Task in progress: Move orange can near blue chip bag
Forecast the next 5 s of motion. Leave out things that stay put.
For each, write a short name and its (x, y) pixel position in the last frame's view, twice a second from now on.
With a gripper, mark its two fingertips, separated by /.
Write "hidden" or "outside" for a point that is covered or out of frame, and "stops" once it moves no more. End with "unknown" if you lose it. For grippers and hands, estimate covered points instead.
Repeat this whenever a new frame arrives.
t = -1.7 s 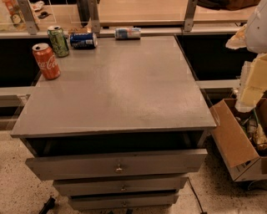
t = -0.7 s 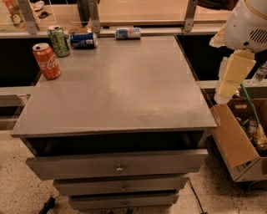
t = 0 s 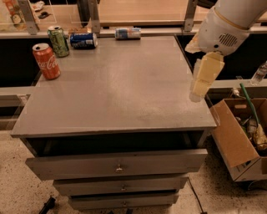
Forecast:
robot gripper: (195, 99)/(187, 49) (178, 99)/(171, 51) (161, 99)/(155, 53) (149, 101)/(144, 54) (137, 102)/(137, 54) (135, 100)/(137, 52) (129, 98)/(135, 51) (120, 95)/(131, 50) (110, 92)/(127, 50) (99, 88)/(122, 50) (91, 85)/(117, 50)

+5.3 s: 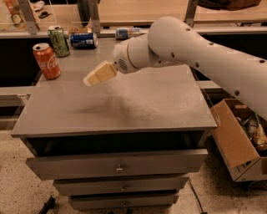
robot gripper: (87, 82)/(113, 49) (82, 77)/(106, 46) (76, 74)/(96, 43) (70, 71)/(87, 43) (65, 71)/(80, 44) (59, 71)/(74, 44) (52, 70)/(67, 45) (44, 69)/(58, 44) (37, 70)/(52, 45) (34, 69)/(47, 46) (36, 65)/(45, 49)

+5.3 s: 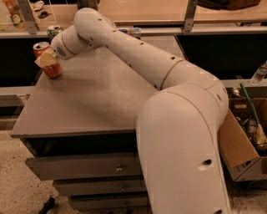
red Coca-Cola can: (48, 60) (57, 53) (67, 46) (77, 41) (89, 41) (102, 41) (112, 46) (121, 54) (124, 60) (124, 66) (123, 69)
robot gripper: (38, 63)/(44, 52) (47, 56)/(54, 45) (57, 49)/(64, 37) (67, 44)/(75, 32) (80, 44)/(88, 32) (92, 44)/(100, 31) (102, 49)/(111, 36) (112, 57)/(120, 44) (115, 63)/(123, 51) (114, 69)/(123, 56) (114, 72)/(122, 59)

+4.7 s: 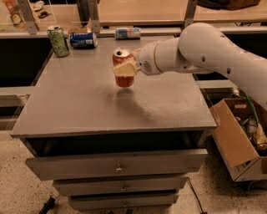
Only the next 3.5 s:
robot gripper: (114, 71)/(123, 58) (113, 73)/(122, 60) (113, 74)/(121, 62) (112, 75)/(121, 62) (112, 75)/(120, 62) (108, 85)/(137, 52) (112, 83)/(142, 49) (114, 81)/(144, 46)

